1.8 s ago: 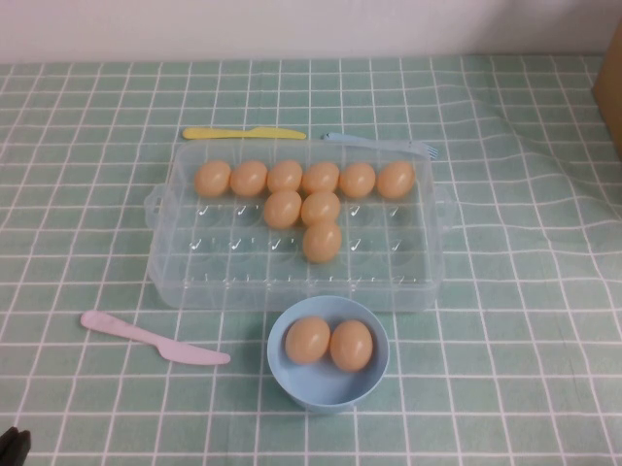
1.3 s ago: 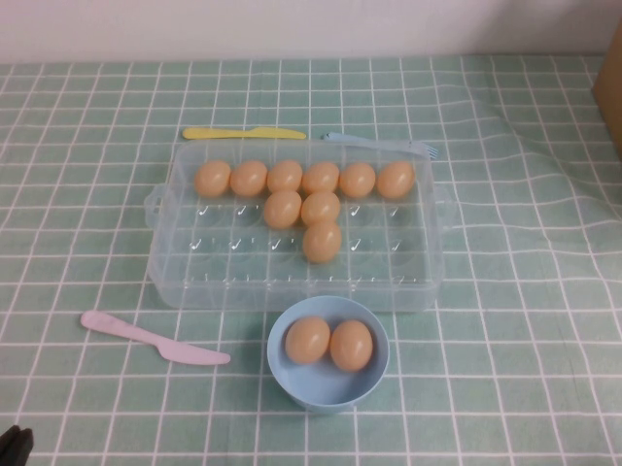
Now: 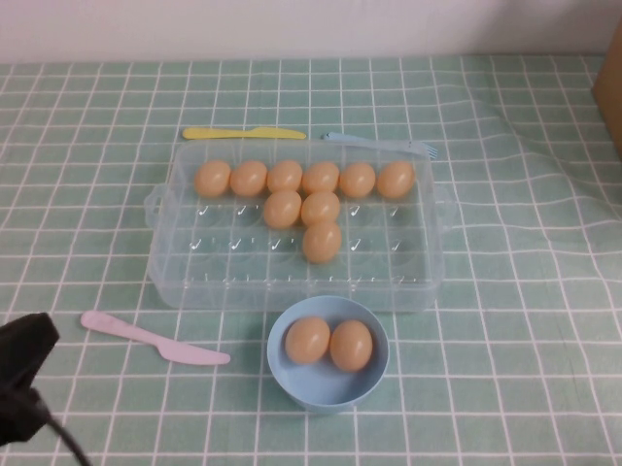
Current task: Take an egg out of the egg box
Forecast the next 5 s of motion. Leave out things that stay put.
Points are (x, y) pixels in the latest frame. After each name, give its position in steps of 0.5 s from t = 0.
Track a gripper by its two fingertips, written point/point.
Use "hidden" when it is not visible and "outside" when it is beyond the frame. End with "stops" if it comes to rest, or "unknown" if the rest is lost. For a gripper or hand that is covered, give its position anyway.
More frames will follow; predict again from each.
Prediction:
robot's left gripper: (40, 329)/(40, 329) (123, 229)/(123, 229) (201, 187)/(201, 187) (210, 187)/(210, 187) (205, 186)/(208, 191) (201, 169)/(219, 194) (201, 170)/(220, 195) (204, 164)/(226, 191) stops

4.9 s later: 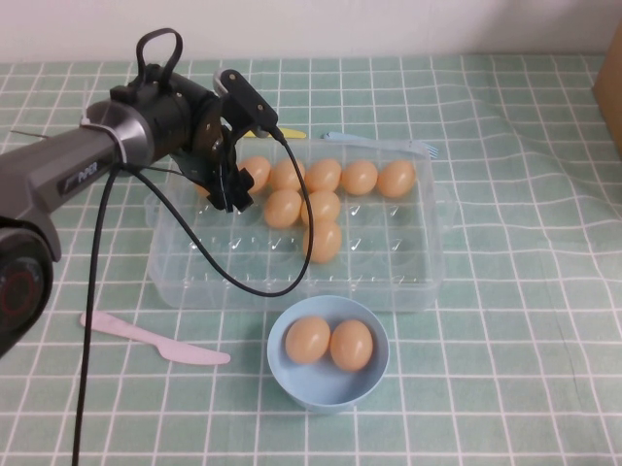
brown egg: (212, 181) (211, 181) (211, 181) (212, 182) (207, 179) (193, 172) (250, 211) (297, 276) (315, 339) (322, 362) (322, 370)
robot's left gripper: (204, 162)/(231, 193) (206, 164)/(232, 193) (207, 167)/(231, 191) (207, 169)/(226, 189) (202, 167)/(221, 186) (189, 155)/(210, 174) (239, 177)/(264, 199) (273, 305)/(294, 335) (319, 322)/(322, 358) (321, 345)/(322, 379) (326, 348)/(327, 381)

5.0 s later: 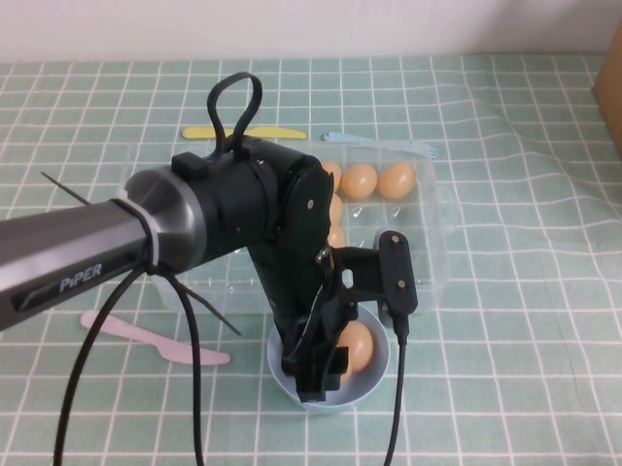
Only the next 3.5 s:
brown egg: (322, 370) (326, 381) stops
robot's left gripper: (326, 348)/(327, 381) (328, 348)/(330, 393) (318, 296)/(322, 310) (204, 256)/(204, 257) (184, 258)/(184, 258) (29, 259)/(29, 259) outside outside

